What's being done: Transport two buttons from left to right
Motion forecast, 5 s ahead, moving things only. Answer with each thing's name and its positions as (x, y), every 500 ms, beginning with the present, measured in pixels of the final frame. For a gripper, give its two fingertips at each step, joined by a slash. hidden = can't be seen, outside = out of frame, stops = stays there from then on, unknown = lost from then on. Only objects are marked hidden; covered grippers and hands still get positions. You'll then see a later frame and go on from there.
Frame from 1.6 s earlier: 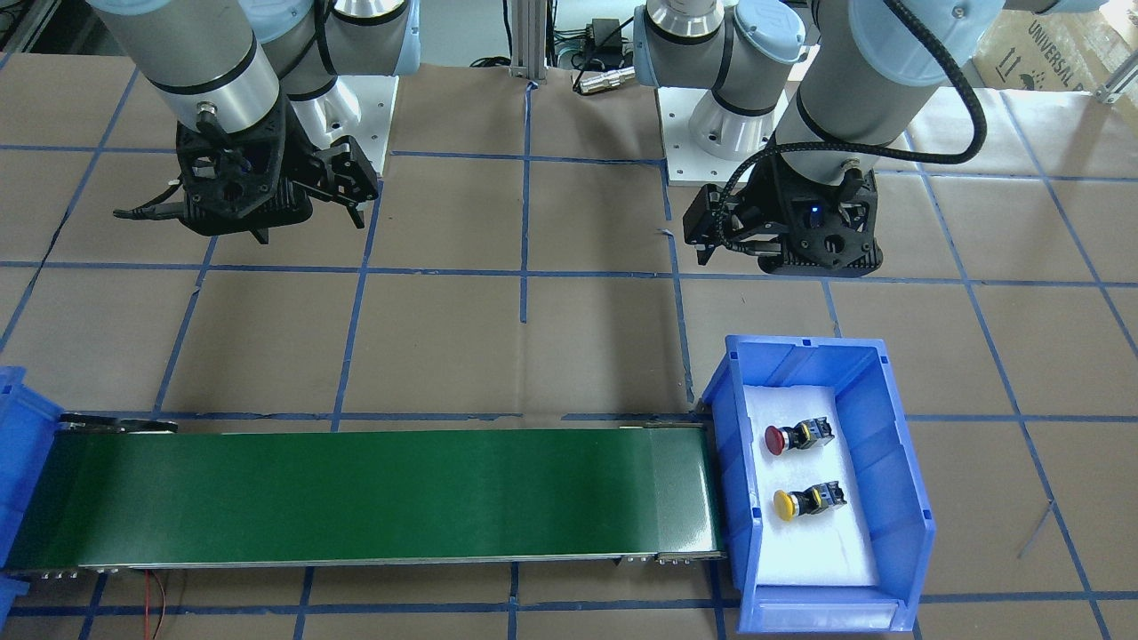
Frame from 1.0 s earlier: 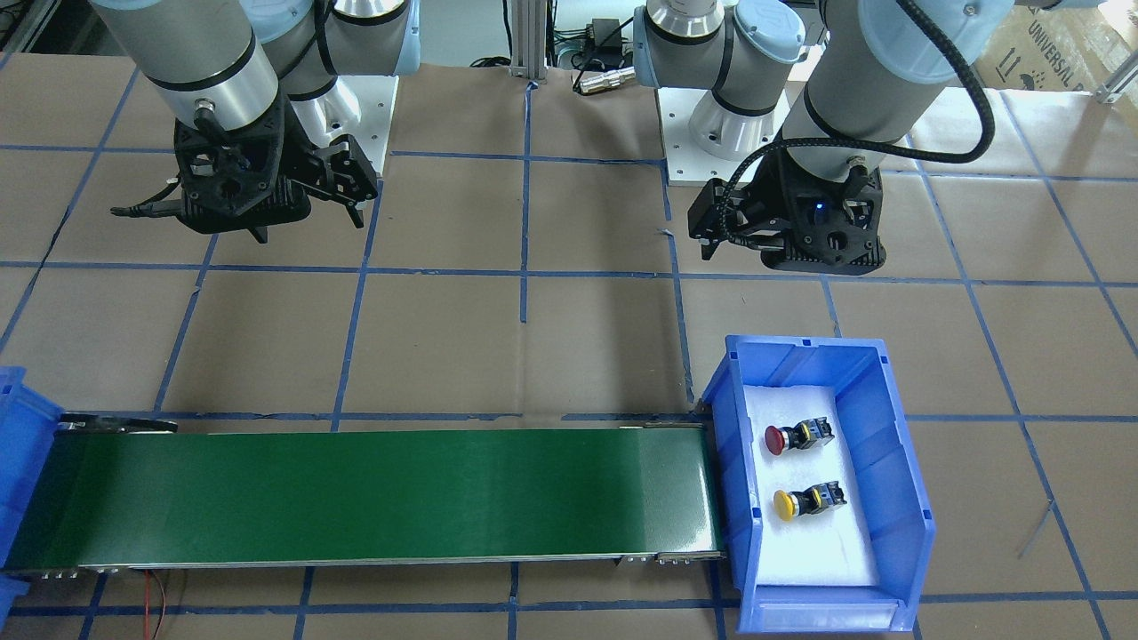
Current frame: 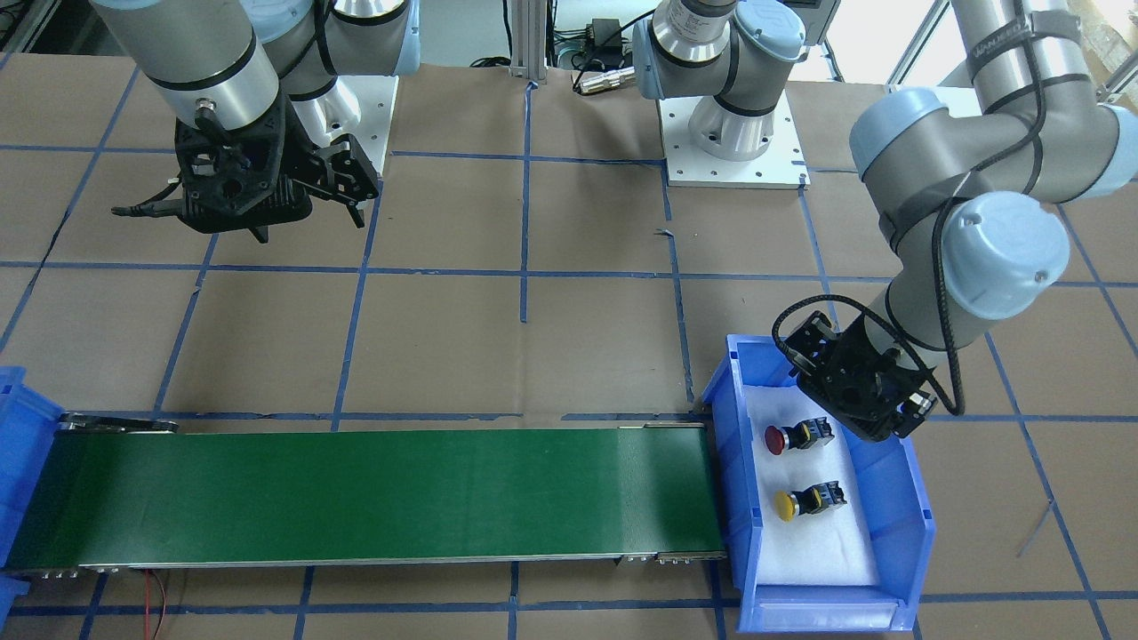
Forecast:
red push button: (798, 436) hidden hidden hidden (822, 466) (719, 478) (603, 492) (587, 486) (575, 484) (564, 484) (553, 484)
robot's left gripper: (858, 421)/(795, 372) (837, 458)/(784, 407) (822, 463)/(776, 416) (811, 453)/(791, 439) (830, 458)/(803, 452) (721, 473)/(693, 474) (611, 482)/(585, 482) (623, 471)/(572, 473) (750, 458)/(670, 447) (863, 482)/(786, 444) (846, 514)/(799, 451)

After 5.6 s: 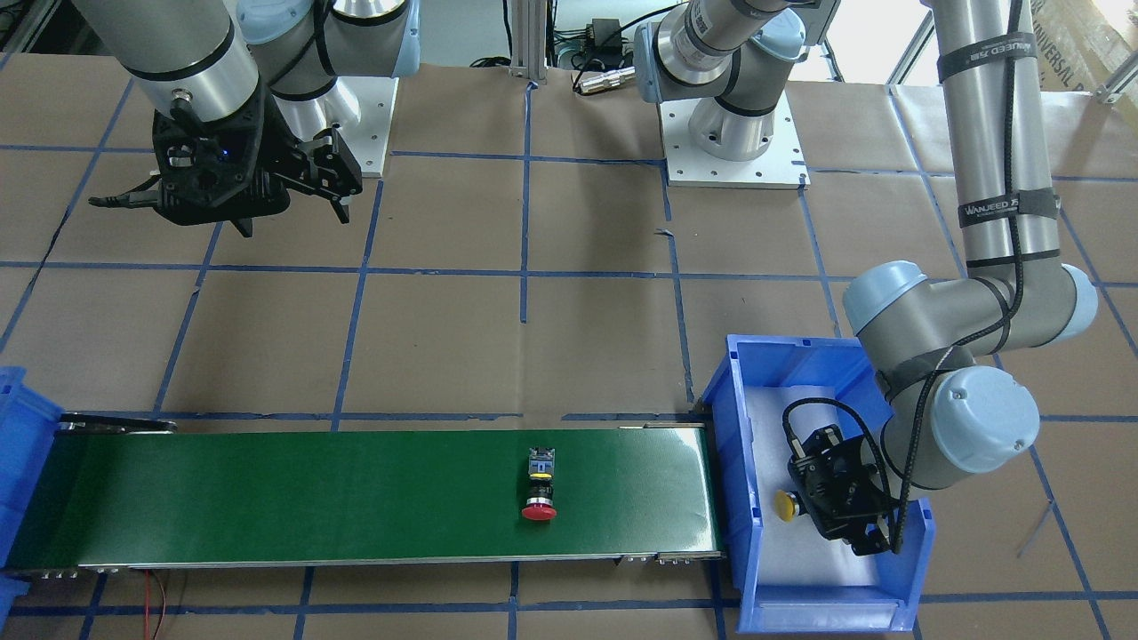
red push button: (539, 484) (527, 485) (516, 485) (505, 485) (494, 485) (482, 485) (472, 485) (461, 486) (450, 486) (438, 487) (427, 487)
yellow push button: (809, 501) (839, 505) (804, 502) (732, 495) (659, 488) (633, 485) (624, 485) (614, 485) (602, 485) (591, 485) (580, 485)
robot's left gripper: (832, 536)/(802, 478) (856, 518)/(837, 496) (835, 480)/(806, 470) (707, 477)/(679, 477) (662, 467)/(636, 466) (683, 446)/(618, 442) (730, 325)/(645, 319) (750, 275)/(668, 268) (767, 261)/(685, 255) (795, 263)/(712, 261) (802, 260)/(719, 259)
robot's right gripper: (344, 219)/(256, 231) (344, 219)/(256, 232) (344, 219)/(256, 232) (343, 218)/(255, 231) (343, 218)/(255, 230) (343, 218)/(255, 230) (342, 219)/(254, 231) (341, 218)/(253, 230) (333, 216)/(242, 228) (316, 223)/(224, 233) (312, 246)/(222, 254)

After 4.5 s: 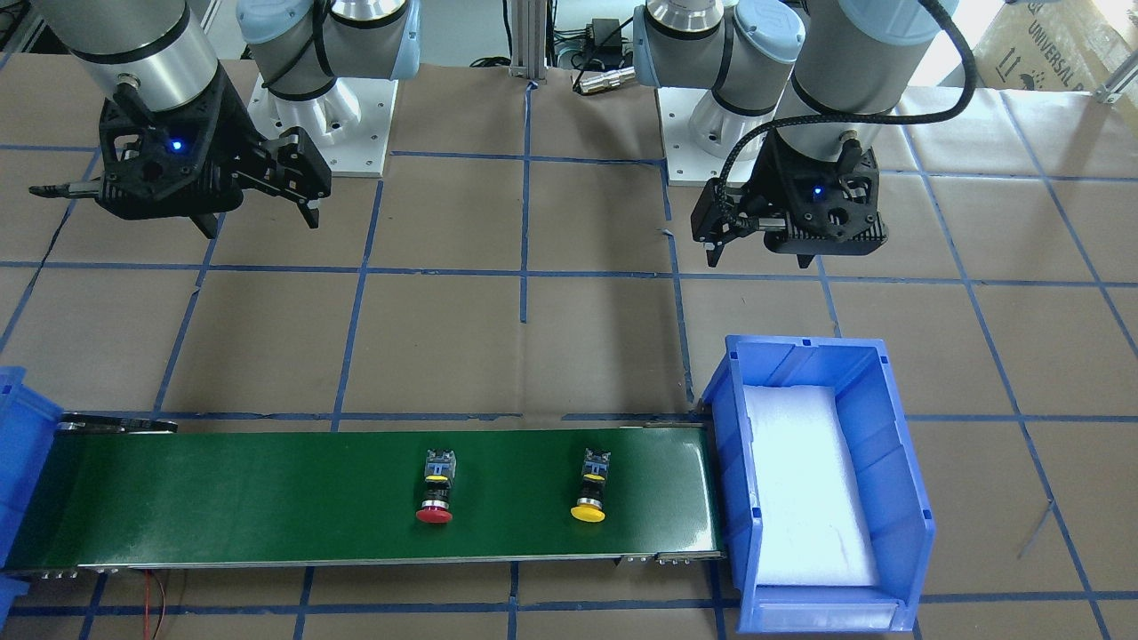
red push button: (437, 487) (426, 487) (414, 487) (402, 487) (390, 487) (379, 487) (367, 487) (354, 488) (342, 489) (331, 489) (320, 489)
yellow push button: (590, 485) (579, 485) (568, 485) (557, 485) (545, 485) (533, 485) (522, 486) (510, 487) (498, 487) (487, 487) (477, 487)
robot's right gripper: (315, 224)/(223, 233) (312, 247)/(222, 255) (314, 269)/(226, 277) (323, 325)/(240, 327) (336, 385)/(257, 385) (341, 405)/(263, 405) (338, 426)/(260, 426) (341, 432)/(264, 431) (343, 435)/(267, 434) stops

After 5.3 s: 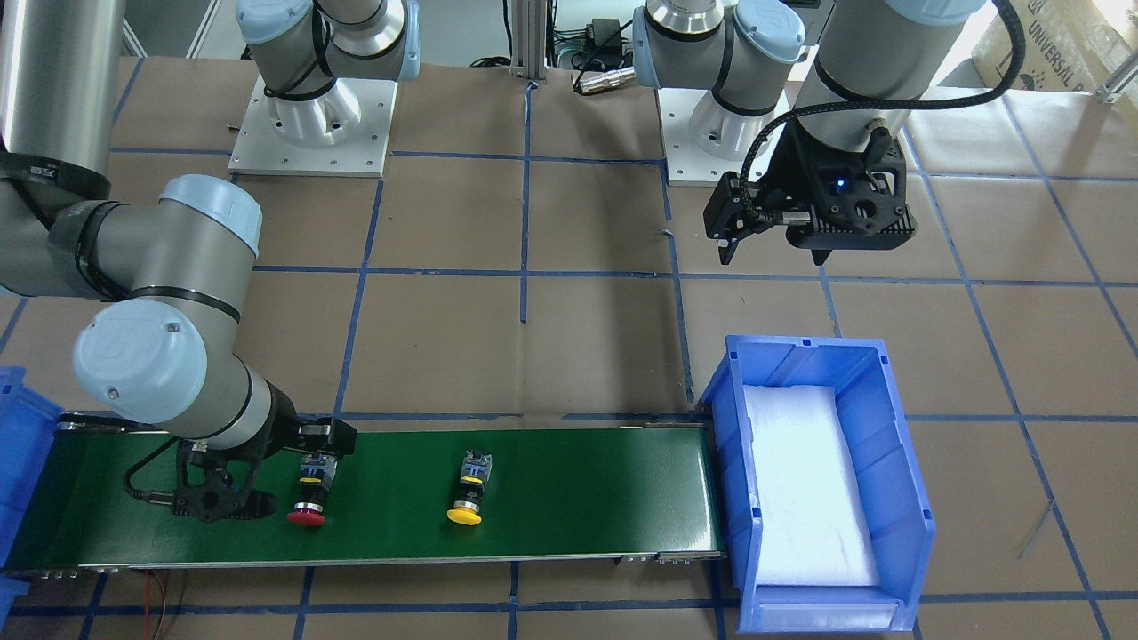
red push button: (313, 489) (289, 496) (265, 503) hidden hidden hidden hidden hidden hidden hidden hidden
yellow push button: (469, 487) (456, 488) (444, 489) (431, 489) (419, 489) (407, 489) (396, 490) (384, 491) (372, 491) (361, 491) (349, 491)
robot's left gripper: (811, 260)/(726, 260) (812, 264)/(727, 263) (810, 266)/(725, 265) (818, 259)/(730, 258) (818, 251)/(728, 249) (815, 248)/(725, 243) stops
robot's right gripper: (342, 453)/(269, 448) (338, 466)/(268, 460) (306, 473)/(277, 471) (213, 471)/(181, 468) (23, 408)/outside outside outside outside outside outside outside

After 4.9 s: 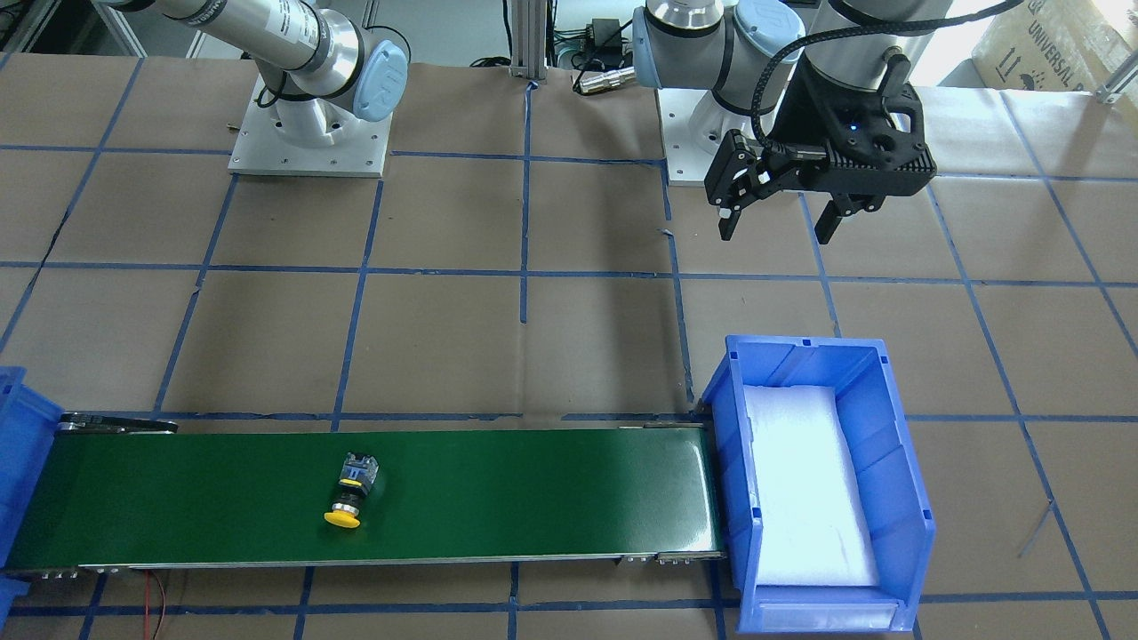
yellow push button: (350, 491) (339, 491) (329, 491) (317, 491) (305, 492) (292, 493) (279, 494) (265, 496) (214, 496) (157, 496) hidden
robot's right gripper: outside outside (1, 447)/outside (212, 417)/(118, 416) (309, 431)/(222, 425) (330, 465)/(248, 456) (322, 480)/(245, 469) (307, 482)/(251, 474) (276, 481)/(248, 477) (194, 476)/(162, 470) (42, 480)/(6, 473)

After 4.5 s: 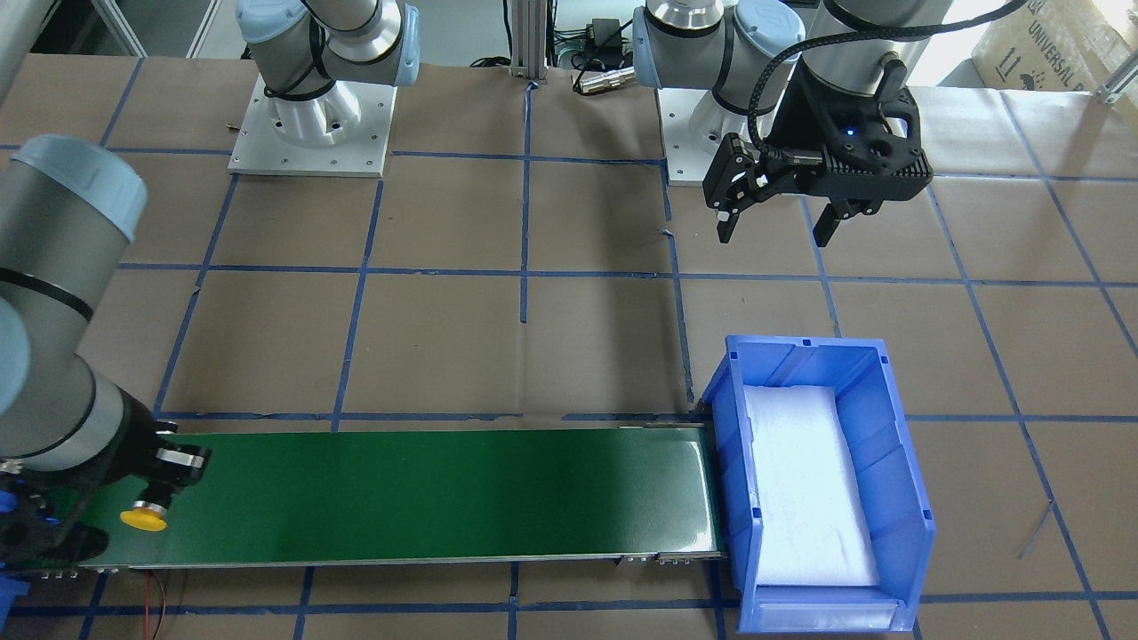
robot's right gripper: (187, 476)/(155, 471) (33, 479)/outside outside outside outside outside outside outside outside outside outside

